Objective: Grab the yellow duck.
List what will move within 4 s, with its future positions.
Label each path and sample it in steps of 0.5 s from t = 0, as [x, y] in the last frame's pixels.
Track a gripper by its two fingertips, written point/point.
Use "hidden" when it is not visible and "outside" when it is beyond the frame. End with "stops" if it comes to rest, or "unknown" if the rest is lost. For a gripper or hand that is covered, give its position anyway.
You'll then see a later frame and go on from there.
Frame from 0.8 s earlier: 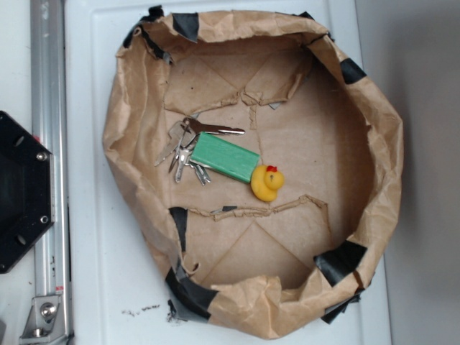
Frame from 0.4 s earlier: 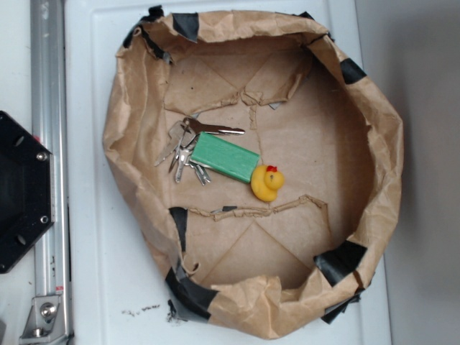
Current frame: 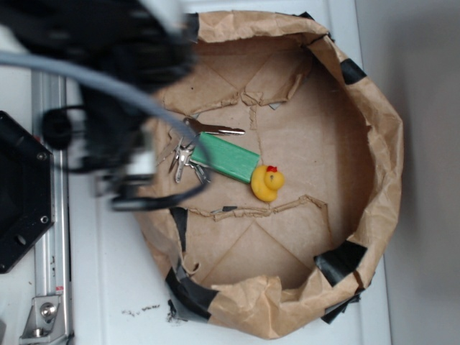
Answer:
yellow rubber duck: [267, 183] [267, 183] [267, 183] [267, 183] [280, 183] [285, 185] [285, 186] hidden hidden
black robot gripper: [129, 176]/[160, 119] [230, 189]/[276, 143] [249, 189]/[295, 149] [252, 188]/[298, 152] [263, 187]/[309, 152] [265, 189]/[312, 155] [267, 194]/[314, 160] [272, 202]/[321, 172] [270, 202]/[313, 176]

